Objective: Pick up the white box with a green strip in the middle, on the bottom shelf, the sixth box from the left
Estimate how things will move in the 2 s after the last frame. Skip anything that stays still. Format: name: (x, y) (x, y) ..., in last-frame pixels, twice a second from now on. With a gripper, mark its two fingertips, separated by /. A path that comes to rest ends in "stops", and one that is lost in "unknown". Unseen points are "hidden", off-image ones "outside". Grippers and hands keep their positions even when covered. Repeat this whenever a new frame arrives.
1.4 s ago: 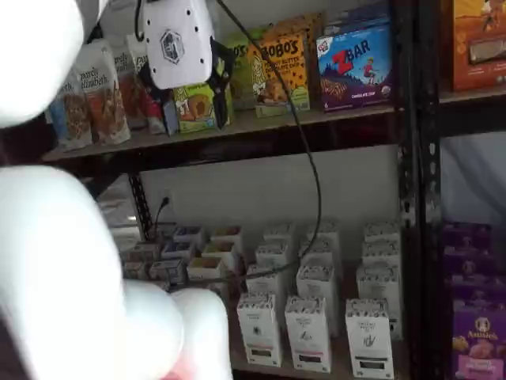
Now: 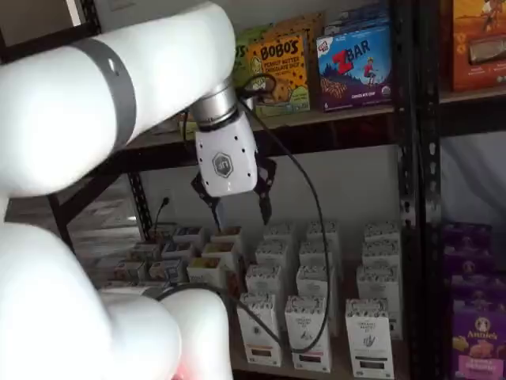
gripper: (226, 220)/(267, 214) (245, 259)/(284, 256) (258, 300)/(294, 297) (267, 324)/(301, 322) (291, 332)/(325, 330)

